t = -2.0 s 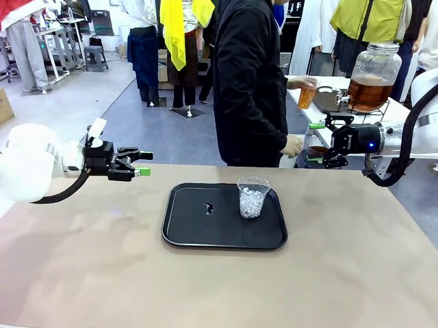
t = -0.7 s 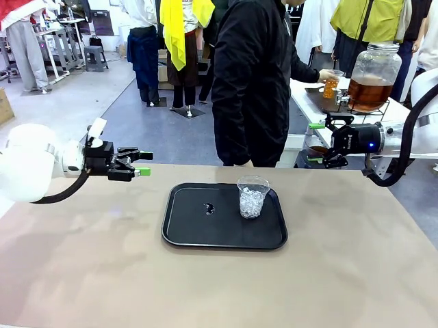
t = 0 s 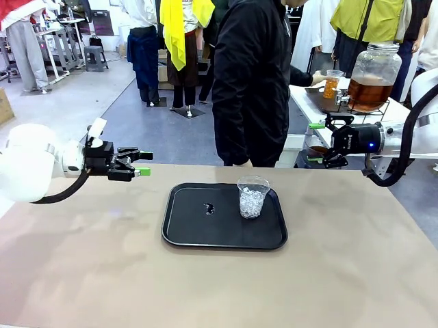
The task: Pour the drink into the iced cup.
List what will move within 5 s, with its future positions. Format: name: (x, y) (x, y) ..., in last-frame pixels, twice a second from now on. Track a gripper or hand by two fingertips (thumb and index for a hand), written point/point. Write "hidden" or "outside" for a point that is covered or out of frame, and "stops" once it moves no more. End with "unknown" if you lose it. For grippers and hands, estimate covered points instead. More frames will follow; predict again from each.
hand on the left: (253, 170)/(248, 176) (243, 170)/(239, 176) (225, 169)/(220, 175) (204, 169)/(199, 175) (193, 167)/(188, 173) (195, 143)/(195, 150) (232, 149)/(239, 165) (244, 155)/(251, 175) (247, 159)/(253, 180) (240, 160)/(246, 181) (242, 161)/(248, 181)
hand on the right: (325, 78)/(329, 77) outside outside outside (266, 164)/(270, 164) (271, 164)/(275, 166) stops
robot's right gripper: (306, 158)/(308, 128) (306, 158)/(308, 128) (306, 158)/(308, 128) (306, 158)/(308, 128) (306, 158)/(308, 128) (306, 158)/(308, 128) (306, 158)/(308, 128) (306, 158)/(308, 128) (306, 158)/(308, 128) (305, 143)/(311, 120) (300, 140)/(307, 126)

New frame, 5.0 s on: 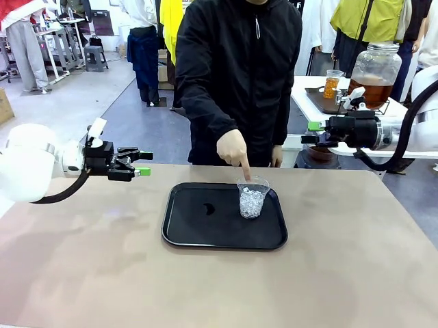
hand on the left: (242, 161)/(248, 181) (243, 160)/(250, 180) (245, 160)/(252, 179) (245, 159)/(252, 179) (244, 159)/(251, 179) (244, 158)/(250, 179) (243, 158)/(250, 179) (243, 158)/(250, 178) (243, 157)/(250, 177) (235, 147)/(238, 163) (213, 133)/(209, 138)
robot's right gripper: (300, 140)/(307, 126) (300, 139)/(307, 127) (295, 152)/(303, 161) (295, 163)/(300, 177) (294, 163)/(300, 177) (284, 168)/(289, 184) (275, 179)/(280, 196) (268, 184)/(274, 201) (263, 186)/(269, 203) (256, 187)/(263, 204) (251, 189)/(258, 207)

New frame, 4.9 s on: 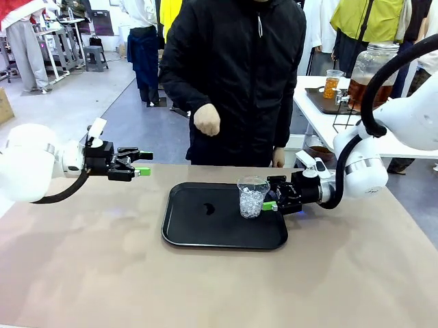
clear plastic cup with ice: (253, 197) (251, 197) (250, 197) (248, 196) (250, 188) (257, 165) (264, 140) stops
hand on the left: (219, 128)/(215, 134) (189, 152)/(185, 156) (189, 155)/(185, 159) (189, 159)/(185, 162) (190, 161)/(186, 165) (192, 163)/(188, 168) (195, 163)/(191, 169) (197, 165)/(192, 170) (236, 123)/(231, 131) (270, 100)/(248, 112) (277, 120)/(255, 132)
robot's right gripper: (252, 189)/(259, 206) (245, 192)/(252, 210) (242, 189)/(246, 206) (239, 190)/(242, 204) (237, 190)/(240, 202) (248, 160)/(251, 171) (254, 132)/(258, 140) (254, 137)/(258, 145) stops

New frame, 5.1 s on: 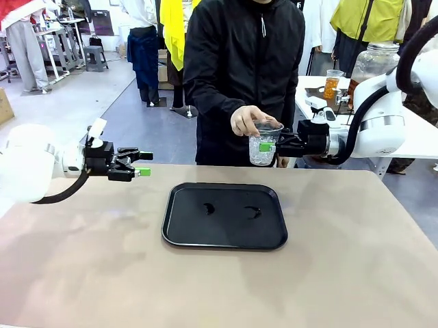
clear plastic cup with ice: (264, 142) (264, 142) (264, 142) (265, 142) (261, 146) (255, 144) (253, 143) (251, 142) (255, 146) (258, 147) (270, 140)
hand on the left: (278, 124)/(259, 135) (277, 125)/(259, 136) (278, 126)/(259, 137) (278, 126)/(260, 137) (274, 130)/(257, 140) (269, 128)/(249, 138) (266, 127)/(247, 137) (264, 126)/(245, 136) (266, 130)/(250, 140) (271, 130)/(257, 141) (285, 124)/(276, 134)
robot's right gripper: (254, 137)/(258, 145) (254, 137)/(258, 145) (254, 137)/(258, 145) (254, 137)/(258, 145) (264, 138)/(270, 148) (287, 149)/(295, 162) (304, 163)/(315, 179) stops

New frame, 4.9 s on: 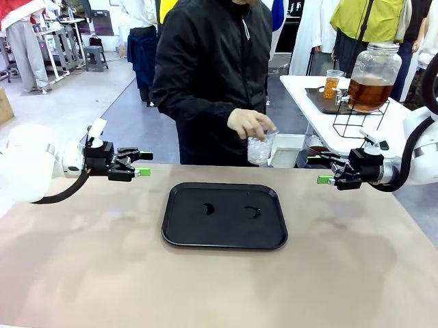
clear plastic cup with ice: (261, 146) (308, 120) (313, 109) (321, 115) (329, 116) stops
hand on the left: (275, 128)/(264, 139) (323, 106)/(322, 115) (332, 96)/(328, 105) (346, 87)/(346, 96) (344, 87)/(342, 95) (346, 87)/(344, 95) (350, 87)/(348, 96) (353, 87)/(350, 96) stops
hand on the right: outside (288, 133)/(287, 137) (310, 113)/(318, 109) (320, 115)/(326, 108) (325, 116)/(332, 109) (327, 116)/(334, 109) (327, 116)/(335, 109) (326, 116)/(334, 109) (324, 114)/(333, 108) stops

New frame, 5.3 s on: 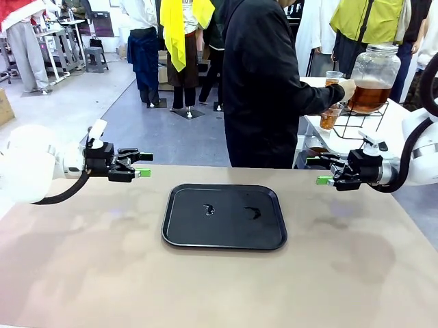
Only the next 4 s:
clear plastic cup with ice: (330, 115) (330, 116) (325, 116) (319, 102) (319, 89) (335, 95) (337, 98) stops
hand on the left: (355, 87)/(351, 96) (345, 87)/(343, 96) (344, 87)/(342, 95) (325, 112)/(323, 120) (303, 140)/(301, 148) (291, 153)/(287, 161) (281, 164)/(276, 169) outside outside
hand on the right: (324, 113)/(333, 108) (324, 113)/(333, 108) (320, 112)/(329, 107) (318, 100)/(325, 95) (321, 90)/(326, 84) (336, 94)/(341, 88) (337, 96)/(341, 91) outside outside

